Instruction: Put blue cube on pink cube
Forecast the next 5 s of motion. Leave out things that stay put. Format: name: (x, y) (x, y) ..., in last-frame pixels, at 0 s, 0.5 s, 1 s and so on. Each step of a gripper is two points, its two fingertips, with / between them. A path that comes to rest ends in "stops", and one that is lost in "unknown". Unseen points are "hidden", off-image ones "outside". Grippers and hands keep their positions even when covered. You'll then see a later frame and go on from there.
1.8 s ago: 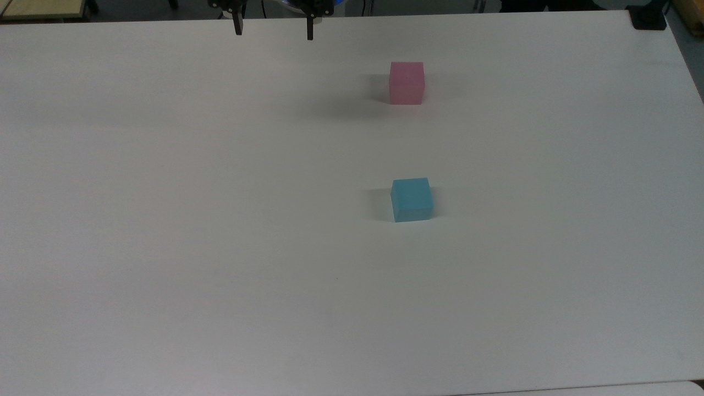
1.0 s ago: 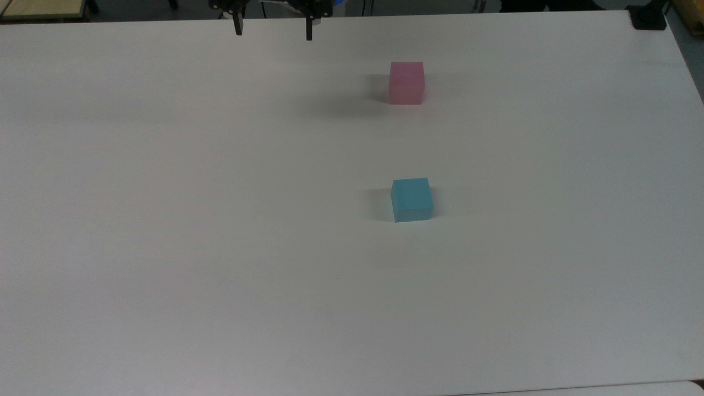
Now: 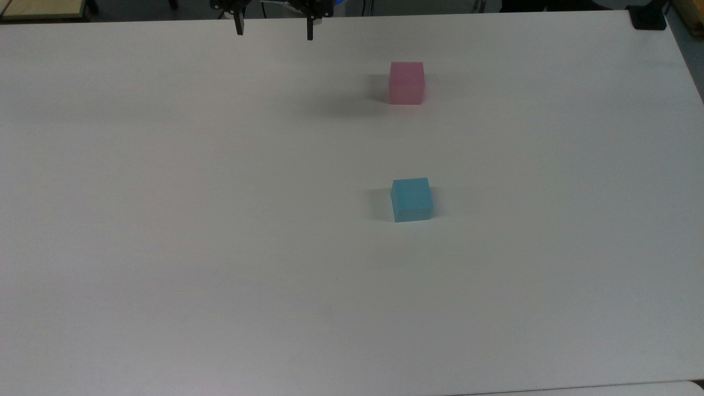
gripper: (242, 34)/(308, 41) (244, 33)/(309, 39) (245, 33)/(310, 39) (245, 33)/(310, 39) (245, 33)/(310, 39) (245, 33)/(310, 39) (245, 33)/(310, 38) (286, 52)/(349, 59) (352, 130)/(407, 131) (375, 155)/(428, 153) (403, 180)/(453, 177)

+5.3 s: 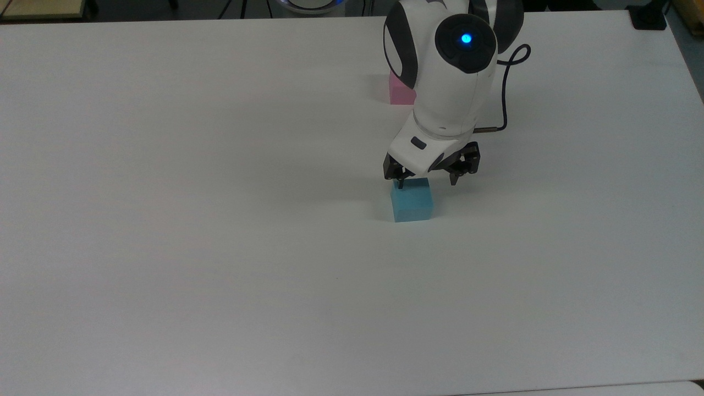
blue cube: (412, 199) (412, 199) (412, 188) (398, 145) (363, 56) (372, 18) (408, 26) (422, 39) (416, 48) (411, 58) (407, 64)
gripper: (399, 191)/(448, 189) (388, 199)/(436, 197) (392, 211)/(423, 210) (380, 166)/(417, 167) (334, 60)/(375, 66) (349, 19)/(388, 22) (389, 36)/(423, 36) (403, 47)/(433, 49) (398, 51)/(428, 54) (393, 61)/(422, 64) (385, 66)/(421, 72)

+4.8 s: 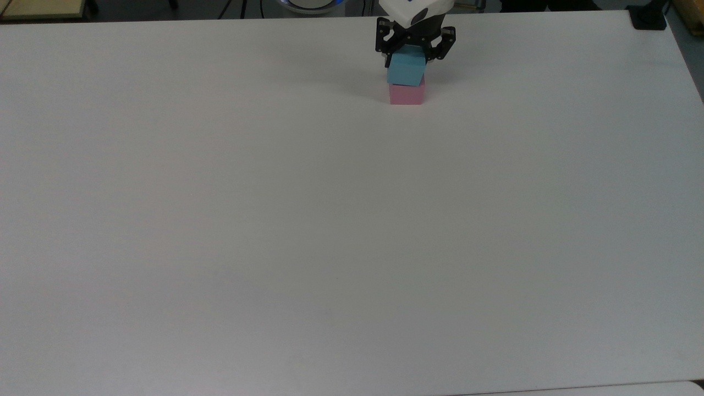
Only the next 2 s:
gripper: (388, 67)/(419, 72) (382, 60)/(425, 69) (354, 23)/(408, 40) (251, 6)/(316, 18) (249, 20)/(315, 26)

